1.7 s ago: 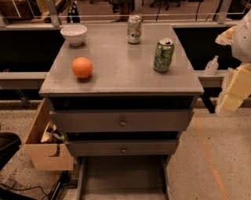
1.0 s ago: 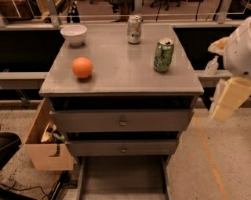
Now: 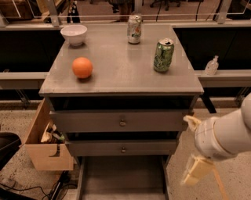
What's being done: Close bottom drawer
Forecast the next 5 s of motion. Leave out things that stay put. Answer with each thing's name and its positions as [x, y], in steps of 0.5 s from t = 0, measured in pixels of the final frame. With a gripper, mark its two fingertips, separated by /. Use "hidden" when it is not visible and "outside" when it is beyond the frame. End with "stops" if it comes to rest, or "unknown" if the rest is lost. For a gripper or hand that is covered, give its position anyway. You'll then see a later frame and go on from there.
robot gripper with yellow fingers: [184, 118]/[184, 184] [180, 134]/[180, 190] [176, 150]/[176, 196] [171, 164]/[171, 198] [168, 171]/[168, 198] [169, 174]/[169, 198] outside outside outside outside outside

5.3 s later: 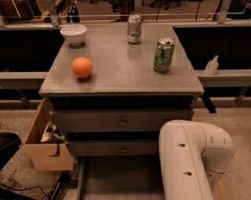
grey drawer with knob: [123, 181] [123, 181] [123, 181] [123, 180] [123, 179] [123, 178] [123, 178] [123, 176] [123, 174] [123, 173] [123, 170]

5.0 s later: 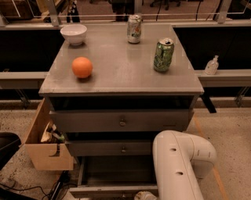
grey drawer with knob: [123, 170] [123, 167] [123, 164] [123, 163] [123, 163] [123, 163] [123, 163] [123, 163] [123, 163] [123, 162] [123, 161]
robot gripper with yellow fingers: [139, 193]/[135, 198] [138, 189]/[134, 194] [138, 184]/[134, 188] [138, 183]/[134, 187] [138, 182]/[134, 187] [138, 182]/[134, 187] [138, 182]/[134, 187] [138, 182]/[134, 187] [138, 182]/[134, 187] [137, 181]/[134, 193] [137, 180]/[134, 198]

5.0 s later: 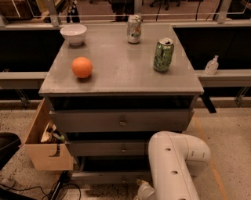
robot gripper with yellow fingers: [137, 180]/[134, 198] [137, 181]/[132, 196] [137, 182]/[134, 186] [137, 182]/[134, 186] [136, 180]/[134, 184] [137, 178]/[135, 182] stops

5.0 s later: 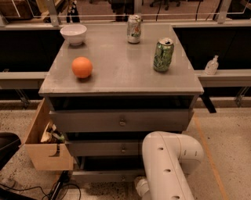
robot gripper with yellow fingers: [137, 177]/[135, 182] [137, 177]/[135, 182] [137, 177]/[135, 182] [138, 175]/[133, 189] [138, 173]/[132, 197] [138, 174]/[133, 189] [137, 176]/[135, 181] [138, 178]/[136, 181] [140, 178]/[138, 181] [142, 177]/[140, 180] [144, 176]/[142, 179]

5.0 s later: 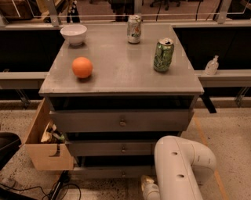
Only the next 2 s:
grey drawer with knob: [123, 157] [123, 156] [123, 154] [123, 153] [123, 152]
robot gripper with yellow fingers: [144, 176]/[142, 179] [143, 171]/[141, 174] [142, 168]/[140, 171] [140, 167]/[138, 170] [138, 165]/[136, 169]

